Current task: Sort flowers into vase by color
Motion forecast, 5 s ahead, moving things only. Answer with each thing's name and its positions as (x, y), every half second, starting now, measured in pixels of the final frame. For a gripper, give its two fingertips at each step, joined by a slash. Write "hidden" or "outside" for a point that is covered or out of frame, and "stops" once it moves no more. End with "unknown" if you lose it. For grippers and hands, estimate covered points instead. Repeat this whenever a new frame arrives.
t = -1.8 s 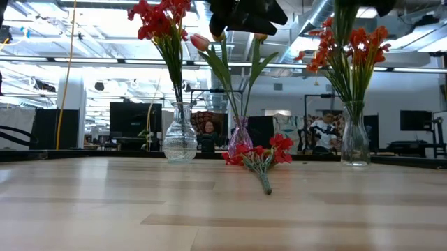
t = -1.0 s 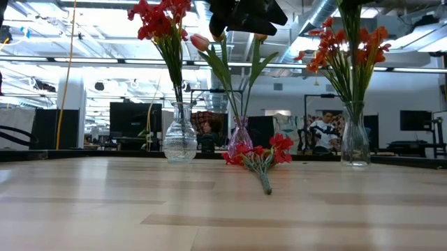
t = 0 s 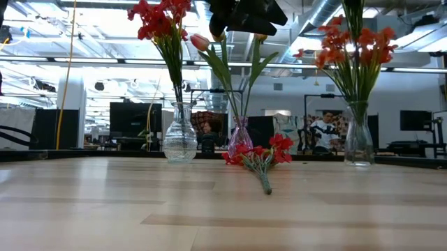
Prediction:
orange flower bunch: (353, 25) (354, 36) (355, 47) (358, 59) (360, 64) (360, 63) stops
robot's right gripper: (345, 4)/(345, 5) (340, 12)/(340, 13) (348, 30)/(349, 30) (348, 57)/(349, 57) (349, 64)/(351, 64) (349, 64)/(351, 64) (347, 52)/(350, 54) (347, 36)/(352, 41) (359, 14)/(361, 22) outside outside

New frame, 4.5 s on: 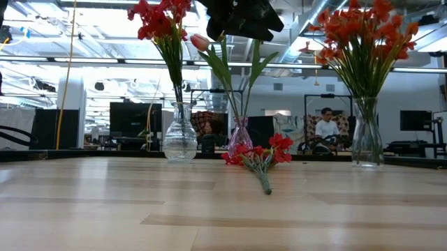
robot's left gripper: (272, 38)/(281, 29) (272, 38)/(281, 29) (269, 42)/(279, 33) (269, 42)/(279, 33) (268, 44)/(278, 34) stops
robot's right gripper: outside outside outside outside outside/(396, 3) outside outside/(435, 1) (399, 22)/(394, 24) (388, 42)/(384, 44) (370, 48)/(368, 49) (362, 65)/(359, 66)

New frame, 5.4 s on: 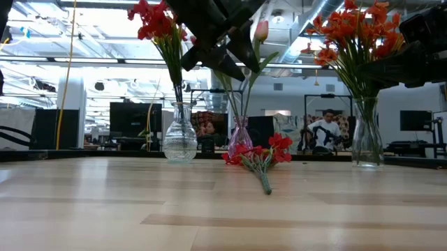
red flower bunch: (261, 158) (261, 158) (260, 158) (260, 158) (260, 158) (263, 149) (271, 127) (271, 89) (229, 29) (259, 16) (255, 12)
robot's left gripper: (245, 77)/(258, 71) (245, 128)/(260, 122) (251, 147)/(267, 138) (246, 155)/(271, 144) (247, 170)/(272, 162) (250, 174)/(260, 171) (257, 169)/(257, 169) (261, 94)/(261, 94) (225, 18)/(225, 18) (247, 21)/(247, 21) (297, 3)/(297, 3)

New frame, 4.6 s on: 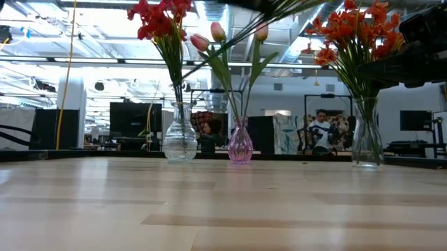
red flower bunch: (269, 15) (252, 11) (236, 10) (223, 15) (213, 19) (212, 24) (208, 28) (204, 34) (199, 52) (197, 57) (197, 57)
robot's left gripper: (267, 13)/(267, 13) (292, 0)/(292, 0) (233, 4)/(233, 4) (215, 6)/(215, 6) (214, 21)/(214, 21) (210, 30)/(210, 30) (206, 33)/(207, 33) (199, 36)/(202, 35) (189, 35)/(196, 33) (178, 2)/outside outside

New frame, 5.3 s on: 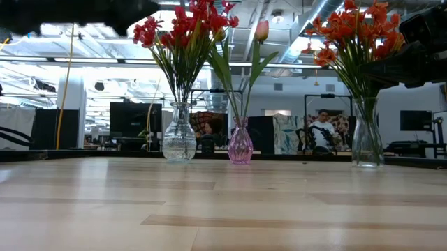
robot's left gripper: (163, 6)/(163, 6) (131, 22)/(131, 22) (122, 39)/(122, 39) (113, 48)/(113, 48) (112, 58)/(112, 58) (115, 61)/(115, 61) (117, 64)/(117, 64) stops

